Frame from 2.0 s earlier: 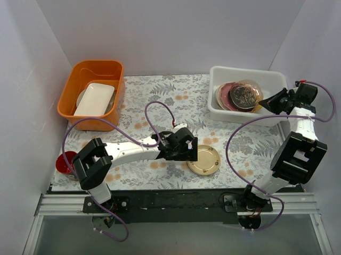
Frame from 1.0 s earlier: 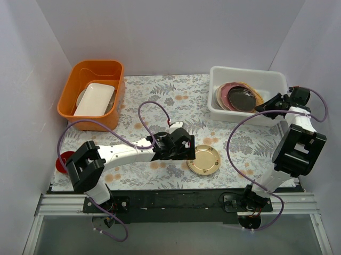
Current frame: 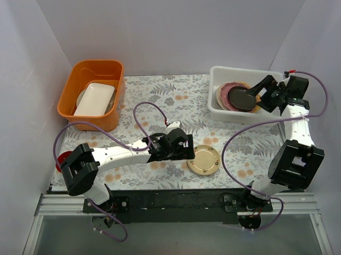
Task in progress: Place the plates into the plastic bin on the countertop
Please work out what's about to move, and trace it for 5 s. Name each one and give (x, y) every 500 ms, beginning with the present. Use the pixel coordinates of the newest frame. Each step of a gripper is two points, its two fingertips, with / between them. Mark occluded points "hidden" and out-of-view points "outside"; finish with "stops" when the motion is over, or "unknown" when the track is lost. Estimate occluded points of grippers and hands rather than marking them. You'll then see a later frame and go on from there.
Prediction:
robot's left gripper: (175, 156)/(194, 155) (178, 156)/(196, 155) (180, 158)/(198, 155) (180, 159)/(196, 155) (180, 160)/(196, 156) (180, 160)/(196, 156) (179, 161)/(195, 158) (179, 161)/(195, 158) (185, 165)/(194, 163) (189, 163)/(190, 162) (187, 163)/(188, 163)
robot's right gripper: (247, 92)/(257, 103) (228, 109)/(240, 116) (223, 139)/(234, 145) (223, 150)/(232, 155) (222, 155)/(229, 158) (218, 161)/(223, 163) (219, 163)/(219, 163) (220, 163)/(220, 163) (219, 161)/(219, 161) (216, 161)/(220, 163) (215, 156)/(222, 158)

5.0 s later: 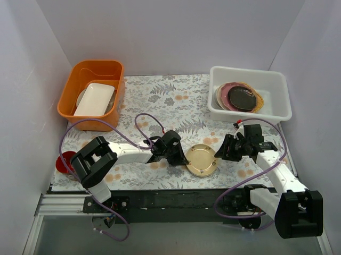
cream plate with floral rim: (201, 160) (202, 161) (203, 160) (202, 161) (201, 159) (201, 156) (200, 153) (202, 142) (207, 123) (218, 111) (229, 102)
robot's left gripper: (187, 163)/(188, 163) (187, 163)/(188, 163) (188, 164)/(189, 163) (187, 164)/(188, 164) (181, 165)/(194, 161) (181, 159)/(196, 155) (177, 159)/(193, 153) (177, 156)/(191, 151) (178, 156)/(192, 151) stops
robot's right gripper: (215, 155)/(222, 158) (215, 156)/(220, 158) (215, 157)/(218, 158) (217, 159)/(217, 159) (216, 156)/(216, 156) (215, 155)/(216, 155) (215, 151)/(215, 151) (217, 140)/(217, 140) (221, 122)/(221, 122) (233, 112)/(234, 112) (245, 105)/(245, 105)

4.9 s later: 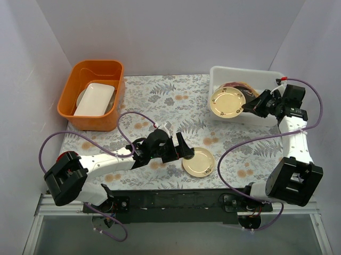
cream plate with floral rim: (228, 103) (236, 96) (244, 97) (248, 97) (247, 97) stops
robot's right gripper: (243, 106)/(243, 106) (252, 101)/(252, 102) (259, 103)/(259, 103) (261, 105)/(262, 105) (260, 106)/(260, 106) (258, 104)/(258, 104) (254, 104)/(256, 108) (255, 91)/(261, 100) (234, 92)/(242, 99) (221, 118)/(230, 123) (213, 149)/(222, 153)

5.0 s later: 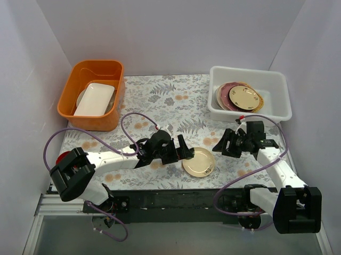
cream plate with dark patch: (198, 162) (198, 162) (198, 162) (198, 162) (197, 161) (199, 161) (200, 160) (201, 148) (207, 130) (217, 113) (231, 99)
robot's right gripper: (213, 149)/(222, 153) (211, 160)/(219, 164) (210, 162)/(215, 164) (211, 163)/(212, 163) (211, 163)/(211, 163) (212, 164)/(212, 164) (215, 160)/(215, 160) (215, 150)/(215, 150) (218, 132)/(218, 132) (230, 120)/(230, 120) (243, 107)/(243, 107)

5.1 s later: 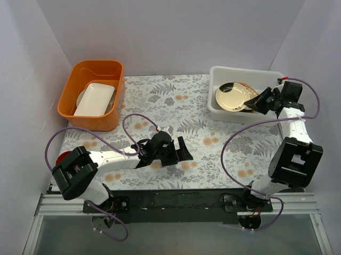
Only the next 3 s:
cream plate with dark patch: (233, 97) (241, 94) (241, 96) (248, 98) stops
robot's left gripper: (177, 162)/(192, 158) (178, 163)/(193, 158) (178, 163)/(193, 159) (178, 161)/(193, 156) (175, 158)/(190, 154) (159, 149)/(176, 144) (154, 143)/(170, 137)
robot's right gripper: (246, 103)/(246, 103) (253, 100)/(253, 100) (251, 103)/(253, 105) (252, 93)/(260, 104) (234, 91)/(247, 98) (209, 125)/(224, 125) (212, 145)/(228, 146)

